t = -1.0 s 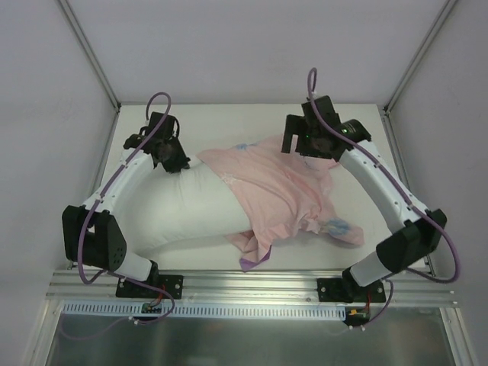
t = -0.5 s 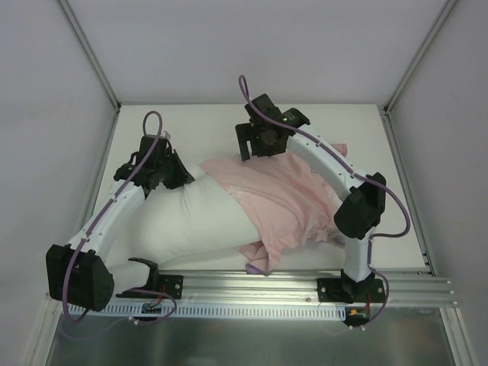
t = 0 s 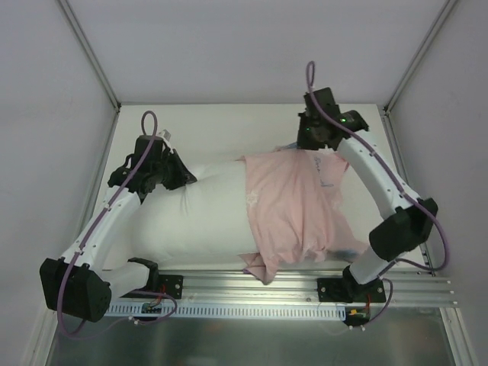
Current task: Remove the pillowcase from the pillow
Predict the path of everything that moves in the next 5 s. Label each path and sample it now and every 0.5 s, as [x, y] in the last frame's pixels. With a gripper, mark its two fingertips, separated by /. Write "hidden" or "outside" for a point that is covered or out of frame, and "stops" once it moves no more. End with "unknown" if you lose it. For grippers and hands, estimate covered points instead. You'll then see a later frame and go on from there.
white pillow: [221, 210] [214, 190] [206, 178] [204, 181] [206, 183] [226, 190] [261, 200] [261, 200] [261, 200] [255, 202] [230, 199]
pink pillowcase: [297, 208] [294, 201] [283, 200] [276, 200] [285, 192] [321, 181] [359, 194] [354, 195] [354, 197] [353, 197] [334, 199]
robot's left gripper: [194, 179]/[195, 179] [169, 147]/[170, 146] [166, 148]/[166, 147] [163, 149]/[163, 148] [162, 148]/[163, 148] [131, 136]/[132, 135] [128, 123]/[128, 123] [217, 152]/[243, 154] [273, 171]/[295, 191] [274, 186]/[274, 187] [254, 187]/[255, 187]
robot's right gripper: [299, 146]/[299, 146] [349, 147]/[349, 147] [327, 154]/[351, 165] [284, 218]/[308, 217] [290, 223]/[292, 223] [366, 184]/[366, 184] [386, 177]/[386, 177] [369, 189]/[375, 193] [358, 187]/[382, 202] [357, 181]/[384, 195] [303, 184]/[330, 185]

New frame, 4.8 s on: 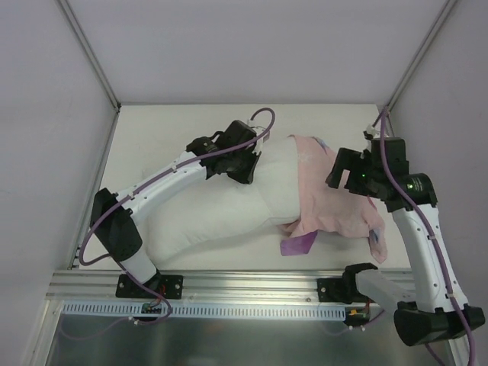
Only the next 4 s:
white pillow: [230, 199] [230, 199] [218, 195] [195, 171] [172, 167] [163, 165] [174, 177] stops
pink pillowcase: [334, 197] [335, 201] [333, 201] [327, 200] [344, 200] [349, 205] [348, 204] [346, 207] [344, 207]
robot's left gripper: [252, 181]/[253, 181] [254, 186]/[255, 186] [230, 173]/[231, 173] [192, 137]/[192, 137] [165, 129]/[165, 128] [154, 128]/[154, 128] [149, 133]/[170, 116] [149, 149]/[172, 136] [153, 187]/[178, 177]
robot's right gripper: [329, 180]/[356, 186] [306, 185]/[321, 186] [341, 189]/[341, 189] [363, 191]/[363, 191] [394, 176]/[394, 176] [397, 162]/[397, 162] [359, 129]/[383, 143] [354, 149]/[381, 162] [333, 184]/[362, 190]

